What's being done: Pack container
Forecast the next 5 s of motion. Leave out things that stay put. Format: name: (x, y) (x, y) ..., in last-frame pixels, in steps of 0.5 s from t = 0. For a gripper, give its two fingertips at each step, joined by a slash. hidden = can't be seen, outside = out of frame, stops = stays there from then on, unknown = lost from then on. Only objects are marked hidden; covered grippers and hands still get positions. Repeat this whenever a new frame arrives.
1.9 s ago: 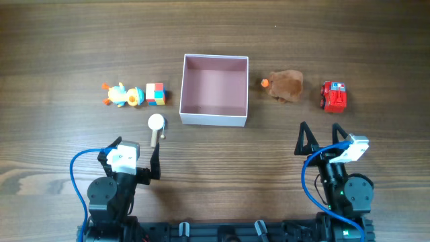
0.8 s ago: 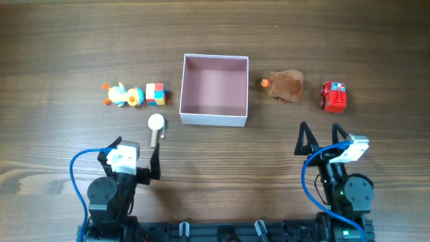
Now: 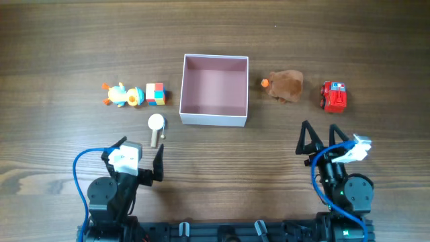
brown plush animal: (284, 86) (284, 86) (284, 86) (284, 86) (284, 86) (284, 86) (285, 87) (278, 79) (254, 71) (206, 67) (204, 72)
robot's left gripper: (127, 138)/(161, 145) (128, 134)/(163, 142) (122, 108)/(157, 109) (110, 85)/(144, 79) (107, 85)/(141, 79) stops
robot's right gripper: (306, 122)/(331, 125) (295, 126)/(314, 129) (293, 105)/(322, 110) (296, 59)/(330, 64) (281, 75)/(313, 76) (279, 81)/(306, 83) (282, 84)/(292, 85) (287, 86)/(289, 86) (246, 65)/(249, 65) (208, 67)/(211, 67) (202, 73)/(212, 73)

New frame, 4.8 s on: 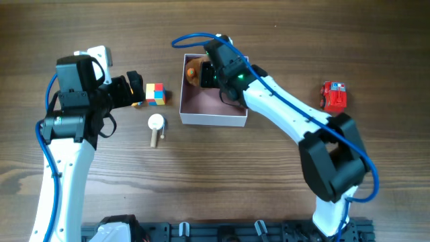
red toy truck: (333, 97) (333, 97) (333, 97) (333, 97) (333, 97) (333, 97) (333, 97) (333, 97) (327, 92) (272, 70) (238, 73)
robot's right gripper: (206, 71)/(209, 72) (198, 72)/(214, 72) (201, 77)/(218, 75) (195, 74)/(224, 69) (290, 55)/(327, 61) (335, 73)/(367, 84) (326, 91)/(350, 96) (330, 94)/(343, 97) (325, 92)/(338, 95) (262, 69)/(277, 68) (228, 72)/(242, 72)

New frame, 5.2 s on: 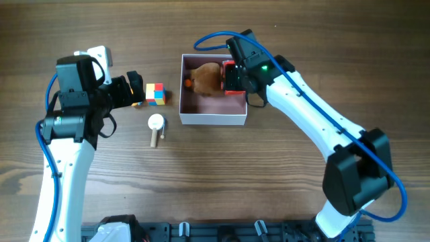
multicoloured puzzle cube: (156, 94) (156, 94) (156, 94) (156, 94) (156, 94) (156, 94) (156, 94) (156, 94) (156, 95) (158, 91) (163, 75)
robot's left gripper: (106, 86)/(141, 79) (106, 86)/(141, 79) (106, 86)/(141, 79) (106, 86)/(141, 79) (122, 90)/(152, 81) (110, 87)/(142, 76) (135, 76)/(163, 70) (145, 85)/(169, 81) (147, 91)/(166, 89) (149, 93)/(162, 92) (146, 74)/(161, 73)
robot's right gripper: (230, 77)/(244, 77) (228, 78)/(242, 78) (229, 64)/(254, 62) (248, 68)/(281, 67) (361, 65)/(397, 87) (363, 68)/(397, 91) (362, 70)/(396, 93) (361, 73)/(395, 96) (360, 76)/(394, 99) stops

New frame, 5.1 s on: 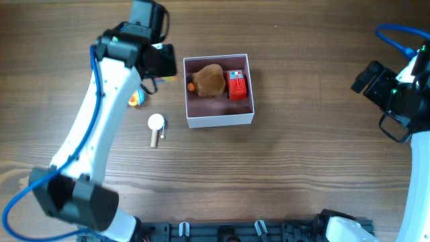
multicoloured puzzle cube: (164, 71) (228, 90) (241, 102) (238, 104) (233, 106) stops
yellow and blue toy duck: (124, 95) (124, 95) (124, 95) (124, 95) (124, 95) (124, 95) (124, 95) (125, 96) (125, 97) (154, 93) (191, 87)
robot's left gripper: (157, 66)/(173, 64) (228, 83)/(244, 82) (234, 97)/(249, 96) (229, 96)/(250, 94) (209, 90)/(237, 87) (122, 81)/(150, 73) (118, 93)/(143, 87) (125, 96)/(142, 92) (134, 97)/(134, 97) (133, 89)/(133, 89) (192, 79)/(192, 79)

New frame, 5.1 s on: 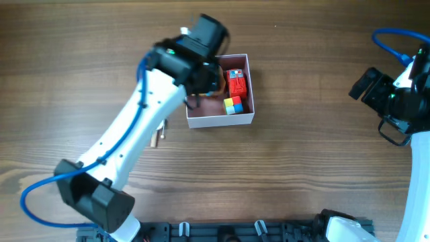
yellow and blue toy duck: (199, 86) (207, 102) (203, 108) (212, 106) (212, 106) (212, 106) (212, 106) (212, 106) (212, 106) (212, 106) hidden
robot's left gripper: (204, 82)/(204, 82) (217, 97)/(217, 97) (209, 106)/(210, 106) (204, 110)/(212, 109) (192, 96)/(209, 93) (152, 107)/(174, 105) (150, 122)/(165, 121) (148, 137)/(165, 136) (154, 139)/(159, 138) (155, 140)/(157, 140) (153, 133)/(154, 133)

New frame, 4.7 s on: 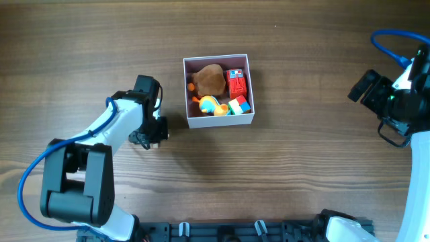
white rattle drum with wooden handle: (157, 130) hidden hidden hidden hidden hidden hidden (223, 99) stops
robot's left gripper: (156, 141)/(157, 140) (162, 107)/(163, 107) (219, 90)/(220, 91) (229, 104)/(231, 104) (211, 109)/(241, 109) (201, 94)/(234, 92) (123, 98)/(156, 84) (88, 106)/(117, 84) stops
robot's right gripper: (354, 89)/(389, 112) (354, 89)/(389, 112) (354, 89)/(389, 112) (354, 90)/(388, 113) (353, 91)/(388, 114) (353, 91)/(388, 114) (349, 77)/(384, 96) (345, 69)/(379, 87) (345, 69)/(378, 87) (341, 63)/(379, 72) (337, 93)/(390, 79)

